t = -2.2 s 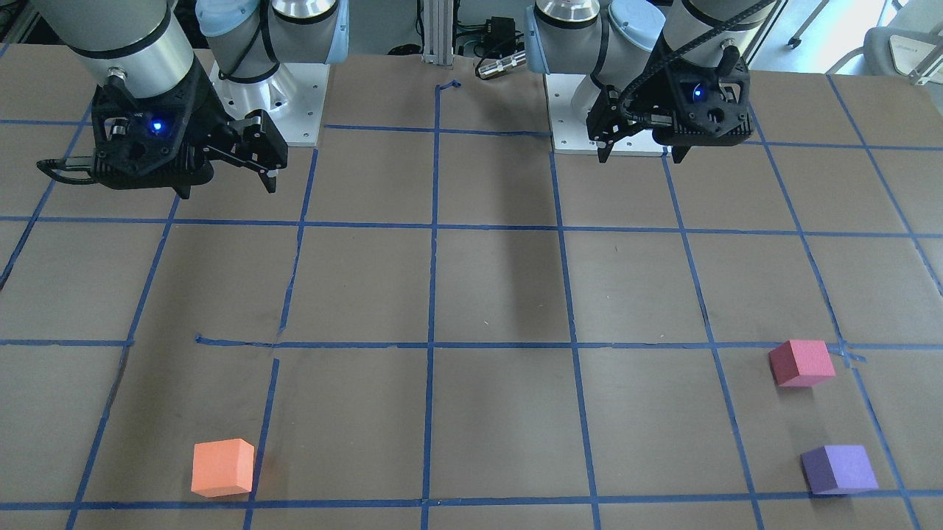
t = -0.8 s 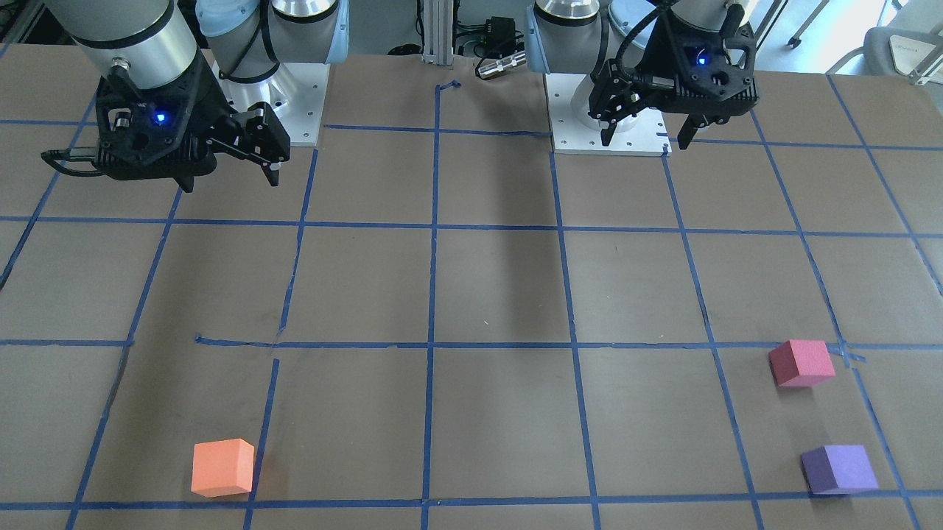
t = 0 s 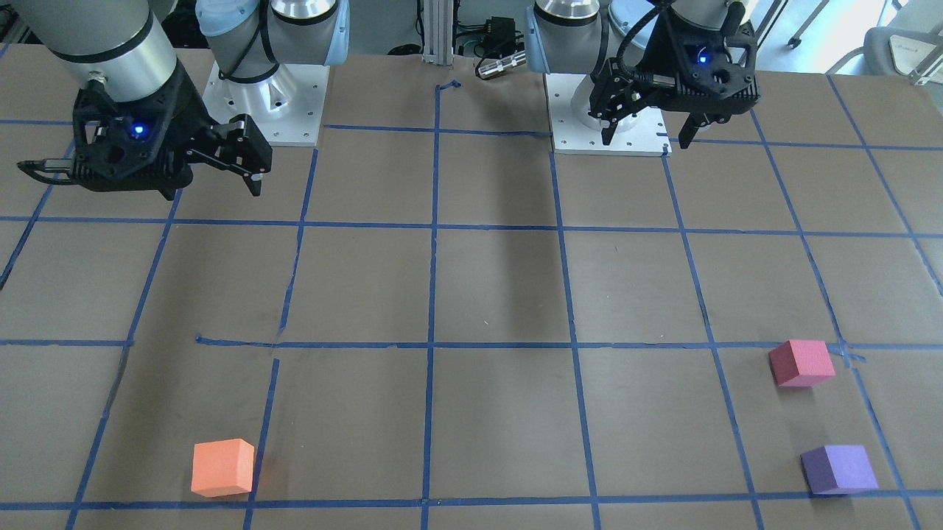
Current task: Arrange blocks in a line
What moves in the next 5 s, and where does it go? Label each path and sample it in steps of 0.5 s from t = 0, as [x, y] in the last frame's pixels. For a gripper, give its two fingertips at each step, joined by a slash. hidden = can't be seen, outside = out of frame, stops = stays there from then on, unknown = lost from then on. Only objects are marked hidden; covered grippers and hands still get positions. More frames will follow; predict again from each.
orange block: [222, 468] [222, 468] [222, 468] [222, 468] [222, 468] [222, 468] [222, 469] [222, 471] [312, 451] [370, 455] [423, 460]
robot's right gripper: [258, 190]/[179, 194] [232, 220]/[156, 220] [231, 313]/[157, 316] [235, 420]/[163, 432] [244, 458]/[174, 472] [248, 473]/[180, 487] [245, 486]/[183, 499] [240, 494]/[198, 502] [318, 475]/[278, 479] [401, 461]/[366, 465] [445, 468]/[411, 473]

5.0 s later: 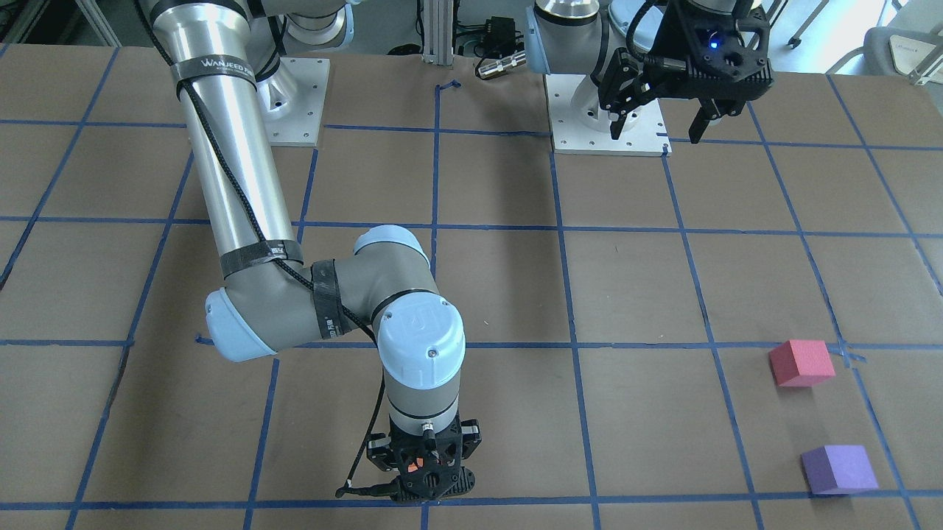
orange block: [421, 459] [442, 464] [450, 465] stops
robot's left gripper: [687, 141]/[615, 138] [686, 140]/[615, 138] [686, 141]/[615, 138] [691, 144]/[618, 137] [689, 144]/[617, 139] [688, 142]/[616, 141] [683, 146]/[613, 144] [683, 158]/[613, 156] [675, 178]/[606, 174] [649, 233]/[583, 226] [576, 327]/[516, 318]
robot's right gripper: [443, 468]/[409, 473] [459, 475]/[426, 479] [466, 477]/[433, 481] [466, 477]/[434, 482] [468, 479]/[436, 483] [472, 478]/[439, 483] [490, 477]/[427, 485] [456, 437]/[384, 443] [328, 373]/[242, 367] [287, 315]/[201, 305] [290, 249]/[204, 256]

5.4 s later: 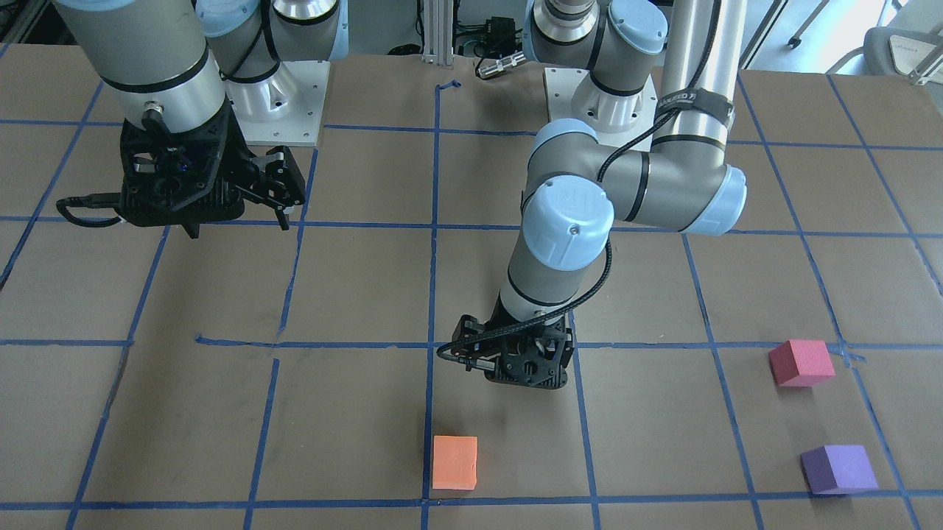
orange block: [454, 462] [454, 462] [454, 462] [454, 462] [453, 464] [491, 474] [534, 487] [663, 465] [784, 445] [859, 432] [860, 426]
robot's left gripper: [533, 371]/[473, 364] [508, 404]/[450, 398] [490, 419]/[433, 412] [485, 432]/[427, 427] [471, 450]/[414, 446] [460, 458]/[425, 455] [540, 468]/[503, 466] [664, 449]/[632, 449] [797, 428]/[766, 424] [873, 416]/[843, 409] [862, 411]/[834, 404]
robot's right gripper: [286, 226]/[202, 234] [258, 220]/[175, 227] [267, 202]/[190, 207] [272, 200]/[195, 204] [267, 205]/[189, 209] stops

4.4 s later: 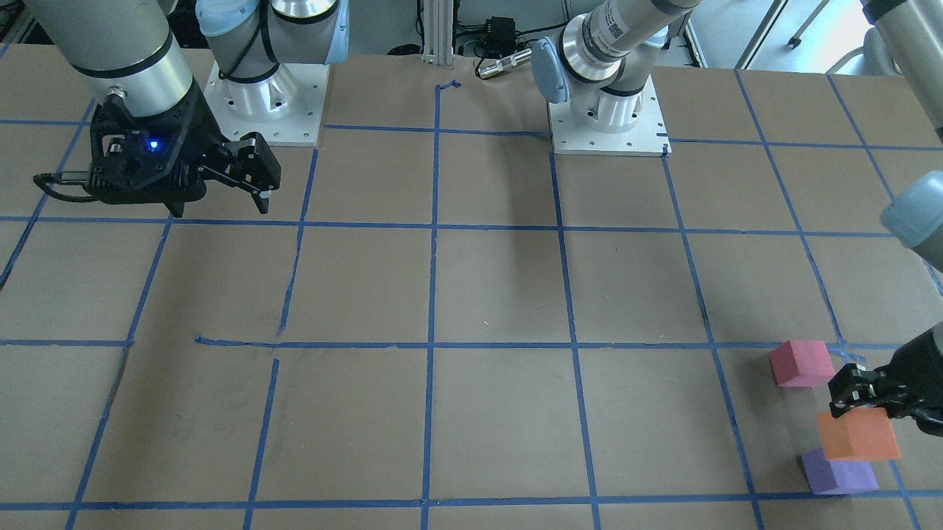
orange block: [859, 433] [860, 427] [861, 422] [863, 416] [849, 413] [836, 411] [827, 409] [819, 408] stops
robot's left gripper: [866, 419]/[836, 412] [866, 412]/[838, 405] [846, 408]/[820, 401] [864, 400]/[837, 393] [851, 398]/[825, 392] [836, 396]/[812, 391] [826, 393]/[802, 388] [824, 395]/[799, 389] [856, 401]/[805, 389] [862, 363]/[803, 348] [807, 283]/[741, 270]

